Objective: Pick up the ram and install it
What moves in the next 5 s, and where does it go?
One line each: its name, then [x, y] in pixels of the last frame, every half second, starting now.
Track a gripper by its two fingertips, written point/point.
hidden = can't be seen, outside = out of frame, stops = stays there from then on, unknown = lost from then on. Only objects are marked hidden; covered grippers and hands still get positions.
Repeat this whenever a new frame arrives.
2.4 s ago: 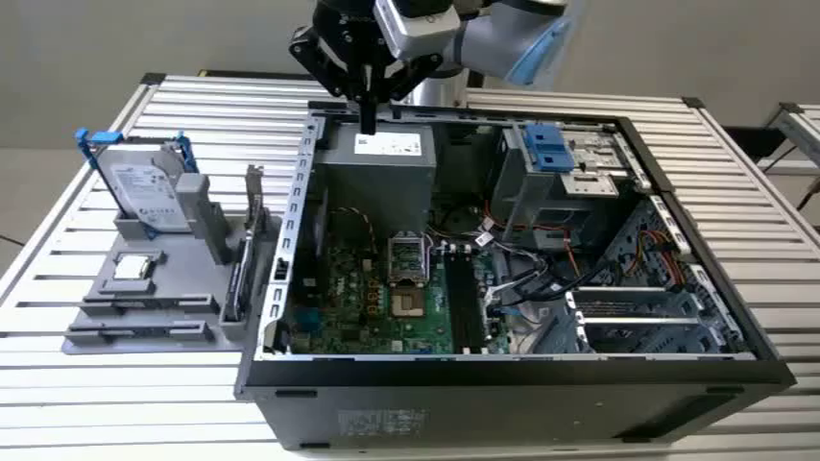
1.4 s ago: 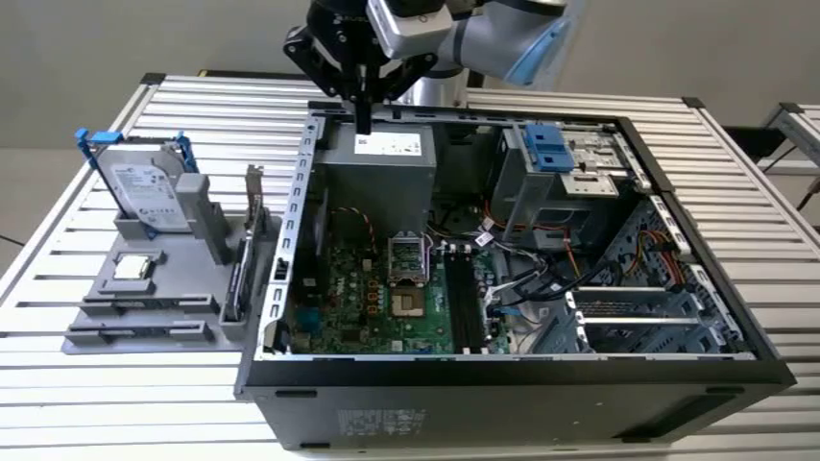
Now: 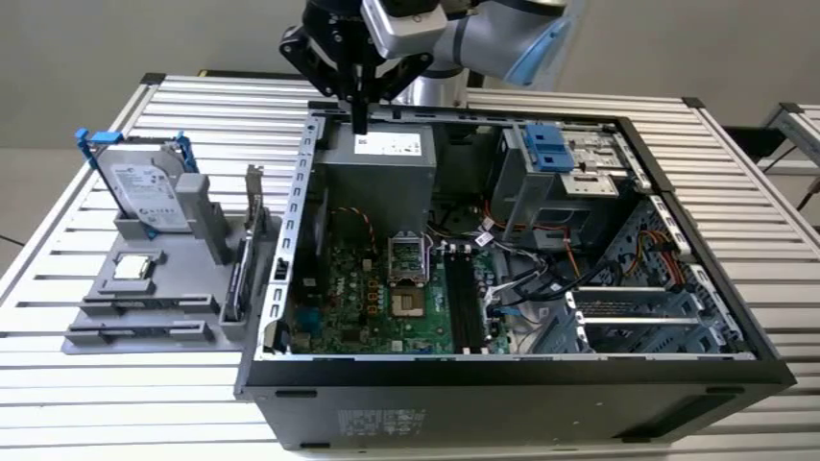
gripper: [362, 128]/[362, 128] [362, 128]/[362, 128] [359, 128]/[359, 128] [359, 128]/[359, 128] [356, 128]/[356, 128] [351, 128]/[351, 128] [345, 128]/[345, 128] [340, 128]/[340, 128] [337, 128]/[337, 128] [330, 128]/[330, 128] [323, 128]/[323, 128]

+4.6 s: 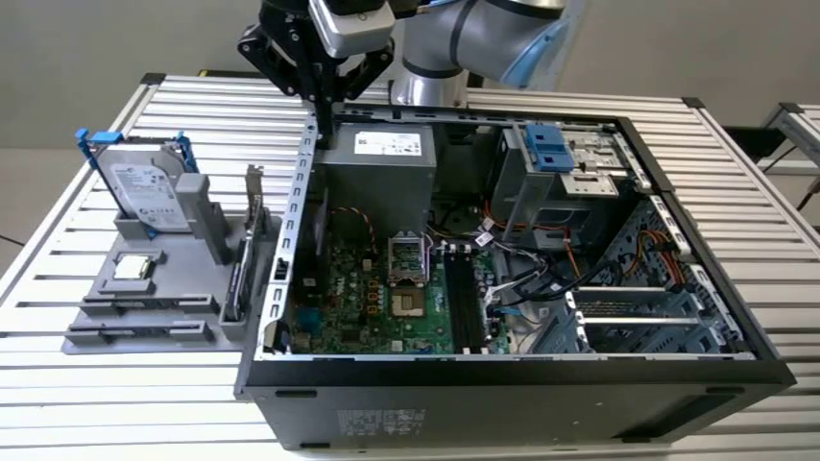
gripper: [329, 128]/[329, 128] [322, 128]/[322, 128] [316, 127]/[316, 127] [311, 127]/[311, 127] [305, 127]/[305, 127] [298, 127]/[298, 127] [291, 127]/[291, 127] [286, 127]/[286, 127] [279, 126]/[279, 126] [273, 126]/[273, 126] [265, 126]/[265, 126]

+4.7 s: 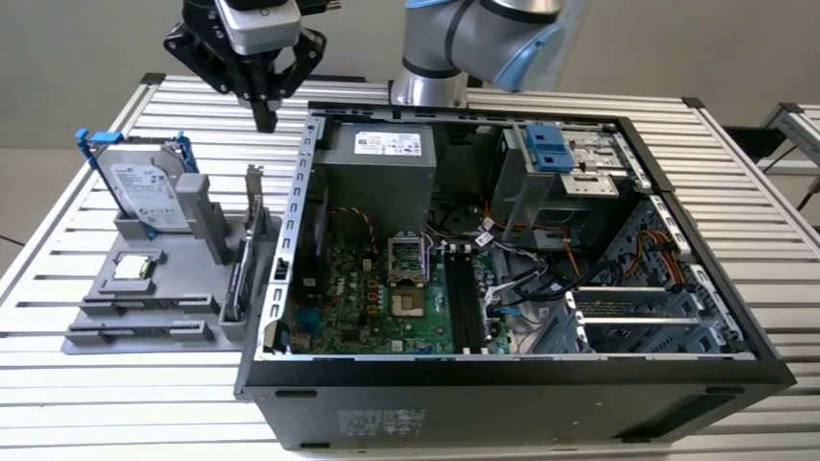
gripper: [270, 126]/[270, 126] [262, 126]/[262, 126] [253, 126]/[253, 126] [245, 125]/[245, 125] [237, 125]/[237, 125] [230, 125]/[230, 125] [222, 125]/[222, 125] [217, 124]/[217, 124] [212, 124]/[212, 124] [211, 124]/[211, 124] [205, 124]/[205, 124]

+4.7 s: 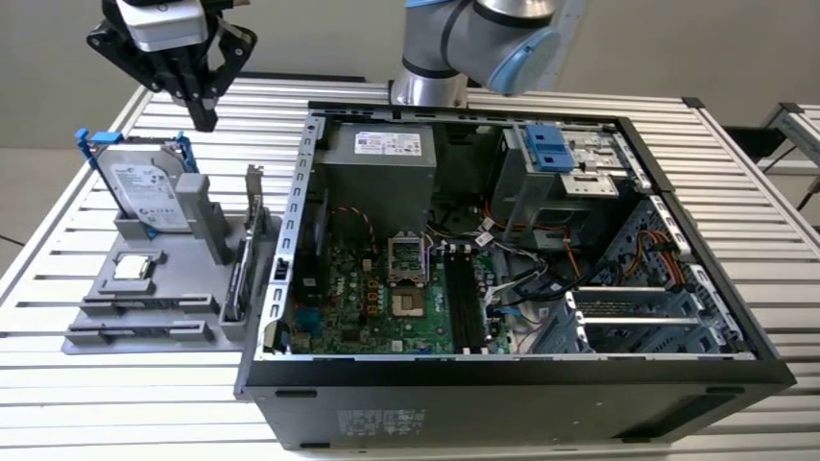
gripper: [209, 124]/[209, 124] [201, 124]/[201, 124] [191, 124]/[191, 124] [183, 123]/[183, 123] [175, 123]/[175, 123] [167, 123]/[167, 123] [159, 123]/[159, 123] [151, 122]/[151, 122] [143, 122]/[143, 122] [134, 122]/[134, 122] [126, 122]/[126, 122]

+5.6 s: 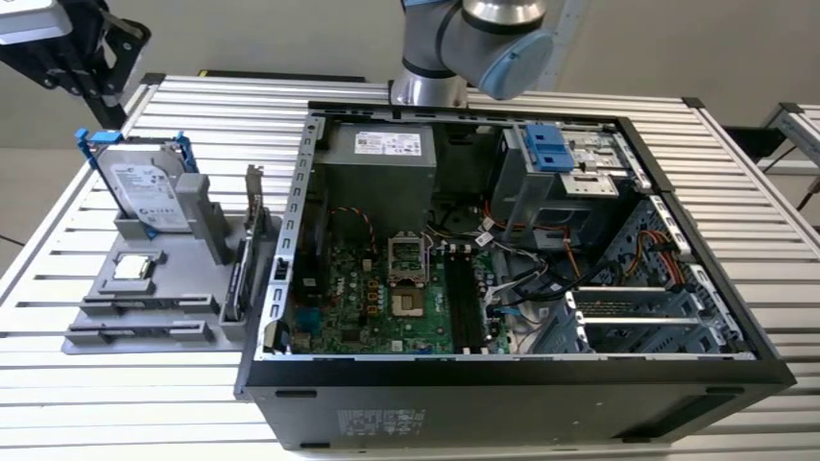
gripper: [116, 121]/[116, 121] [108, 121]/[108, 121] [101, 121]/[101, 121] [98, 121]/[98, 121] [98, 121]/[98, 121] [97, 123]/[97, 123] [96, 127]/[96, 127] [96, 127]/[96, 127] [95, 129]/[95, 129] [92, 133]/[92, 133] [91, 136]/[91, 136]

